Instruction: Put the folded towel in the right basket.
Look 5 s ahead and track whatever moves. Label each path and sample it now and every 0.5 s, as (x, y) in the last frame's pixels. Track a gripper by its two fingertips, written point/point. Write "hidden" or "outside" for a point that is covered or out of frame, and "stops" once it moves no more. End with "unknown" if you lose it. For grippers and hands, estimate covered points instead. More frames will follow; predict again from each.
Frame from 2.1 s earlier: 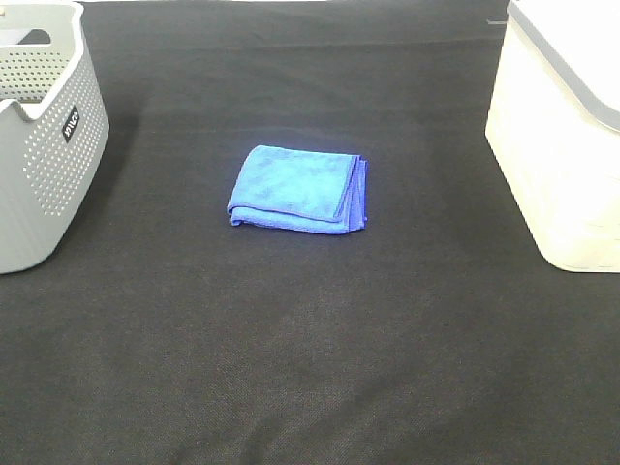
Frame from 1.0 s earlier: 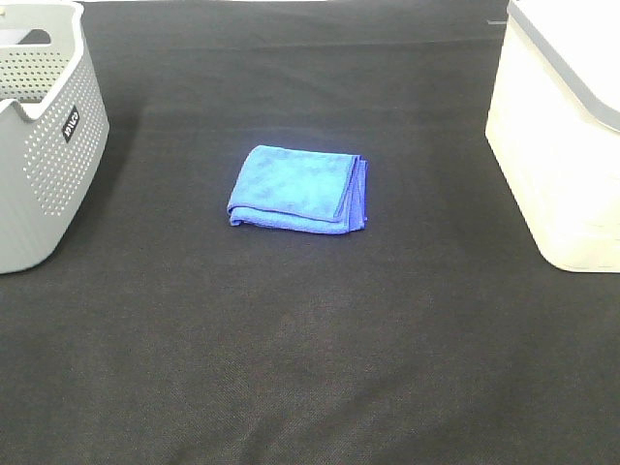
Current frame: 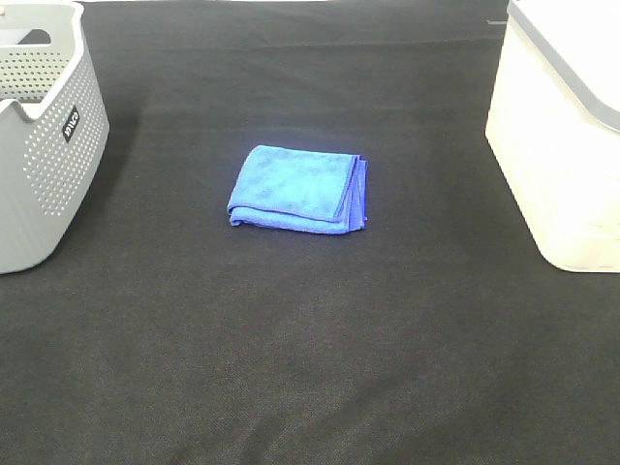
folded blue towel: (298, 190) (298, 190) (298, 190) (298, 190) (298, 190) (298, 190) (298, 190) (298, 190) (298, 190) (290, 191) (278, 193)
black robot gripper: outside outside outside outside outside outside (367, 68)/(437, 117) (342, 146)/(404, 180) (329, 168)/(385, 198) (293, 167)/(350, 198) (271, 179)/(315, 199)

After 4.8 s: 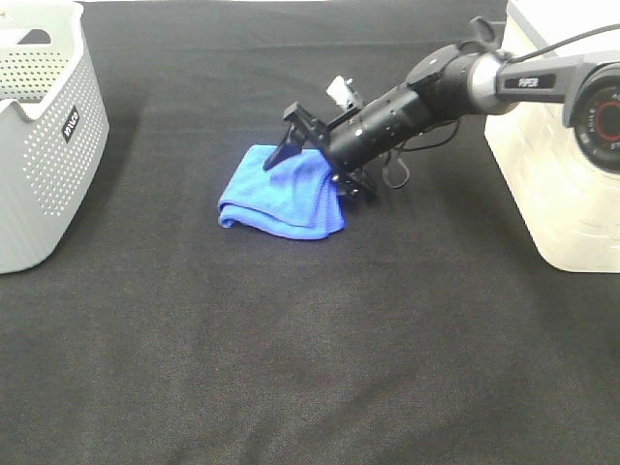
folded blue towel: (283, 192) (271, 195) (363, 50) hidden hidden (616, 94) hidden hidden hidden hidden hidden
black robot gripper: (265, 169)/(325, 199) (278, 196)/(300, 200) outside outside outside outside outside outside outside outside outside

